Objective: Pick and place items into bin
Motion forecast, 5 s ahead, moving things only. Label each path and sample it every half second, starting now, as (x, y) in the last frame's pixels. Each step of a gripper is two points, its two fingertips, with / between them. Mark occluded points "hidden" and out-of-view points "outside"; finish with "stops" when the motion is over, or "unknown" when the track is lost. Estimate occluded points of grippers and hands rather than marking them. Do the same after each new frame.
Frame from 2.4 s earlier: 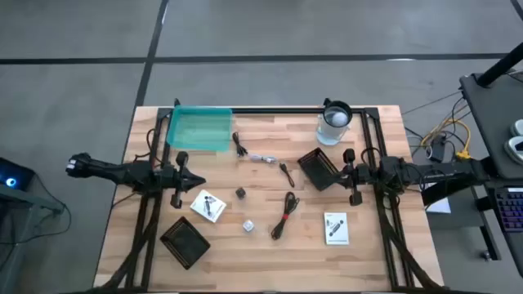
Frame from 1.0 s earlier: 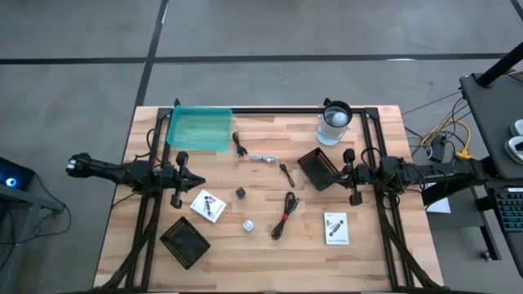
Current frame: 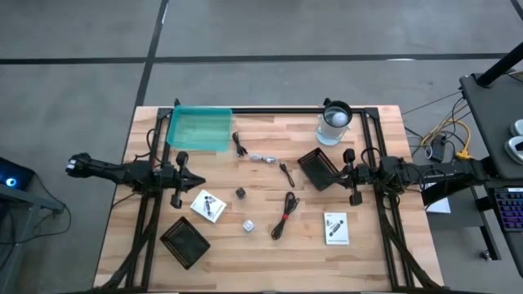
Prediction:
robot's left gripper: (206, 182)/(206, 182) (206, 182)/(206, 182) (206, 182)/(206, 182) (206, 182)/(206, 182) (206, 182)/(206, 182) (206, 182)/(206, 182) (206, 182)/(206, 182) (206, 182)/(206, 182) (204, 179)/(204, 179) (205, 178)/(205, 178) (211, 168)/(211, 168)

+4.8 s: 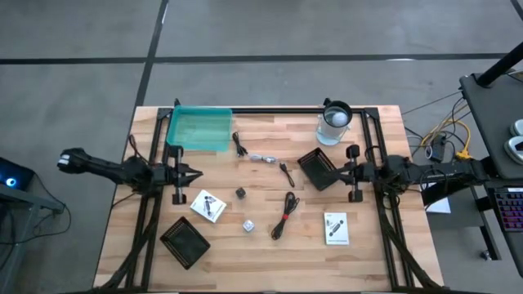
robot's left gripper: (206, 174)/(206, 174) (221, 165)/(222, 171) (235, 160)/(238, 169) stops
robot's right gripper: (328, 172)/(328, 172) (322, 175)/(322, 169) (318, 178)/(318, 169) (300, 183)/(300, 175) (296, 207)/(293, 201) (296, 211)/(293, 206) (297, 205)/(294, 201) (299, 205)/(296, 201) (296, 206)/(294, 202) (292, 209)/(288, 202) (291, 208)/(287, 203)

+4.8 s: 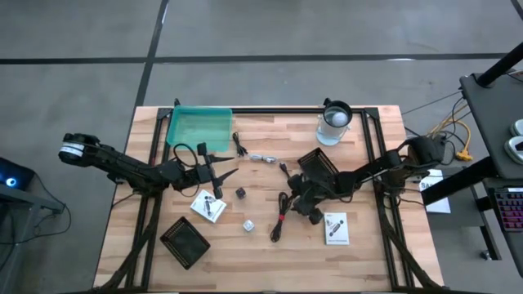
black coiled cable with red tie: (280, 216) (280, 216) (280, 216) (280, 216) (280, 216) (279, 216) (275, 213) (266, 176) (267, 161) stops
robot's right gripper: (290, 209)/(286, 202) (290, 208)/(287, 203) (287, 217)/(283, 212) (286, 217)/(280, 210) (284, 212)/(279, 205) (284, 210)/(282, 207) (279, 207)/(279, 207) (274, 173)/(274, 173) (275, 160)/(276, 159) stops

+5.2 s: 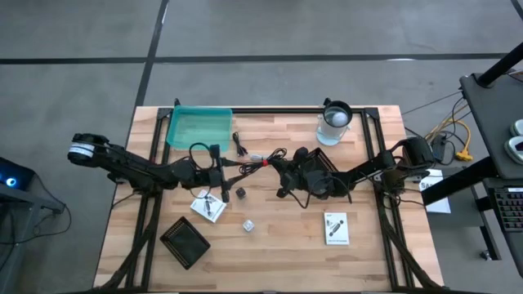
black coiled cable with red tie: (263, 162) (263, 162) (263, 161) (262, 160) (259, 152) (258, 151) (246, 137) (235, 130) (228, 126) (222, 122) (217, 119)
robot's left gripper: (247, 164)/(249, 173) (254, 165)/(255, 174) (254, 167)/(254, 168) (253, 165)/(254, 166) (250, 158)/(250, 158) (250, 156)/(250, 157) (238, 142)/(238, 142) (230, 136)/(230, 136) (223, 130)/(224, 130) (219, 126)/(220, 126) (217, 123)/(217, 123)
robot's right gripper: (271, 160)/(272, 160) (272, 160)/(272, 160) (272, 160)/(272, 160) (273, 160)/(275, 156) (284, 153)/(287, 149) stops

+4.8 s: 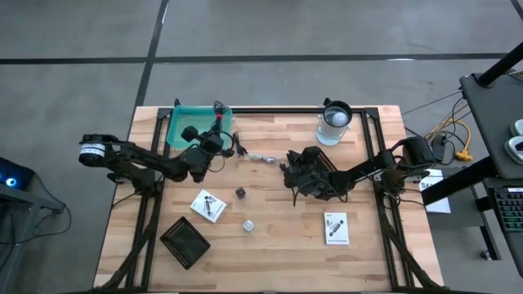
black coiled cable with red tie: (218, 119) (216, 118) (216, 119) (213, 122) (207, 124) (199, 125) (194, 126) (188, 128) (183, 127) stops
robot's left gripper: (218, 124)/(218, 124) (216, 122)/(217, 122) (215, 123)/(216, 123) (213, 125)/(214, 125) (208, 121)/(208, 121) (198, 124)/(198, 124) (189, 125)/(190, 125) (187, 126)/(188, 126) stops

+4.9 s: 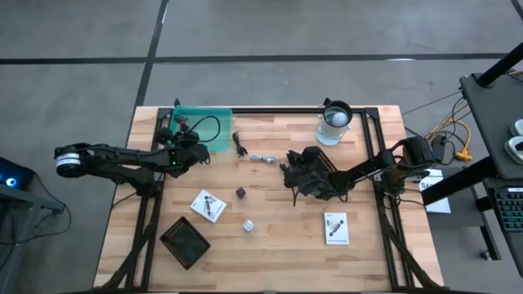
black coiled cable with red tie: (182, 129) (182, 129) (185, 133) (193, 129) (211, 122) (218, 126) stops
robot's left gripper: (185, 127)/(186, 127) (185, 127)/(185, 127) (184, 125)/(188, 126) (190, 119)/(198, 122) (197, 118)/(204, 122) (197, 118)/(204, 122) (213, 123)/(220, 129) (225, 131)/(230, 138) (224, 117)/(229, 123) (221, 108)/(227, 112) (220, 107)/(226, 111)

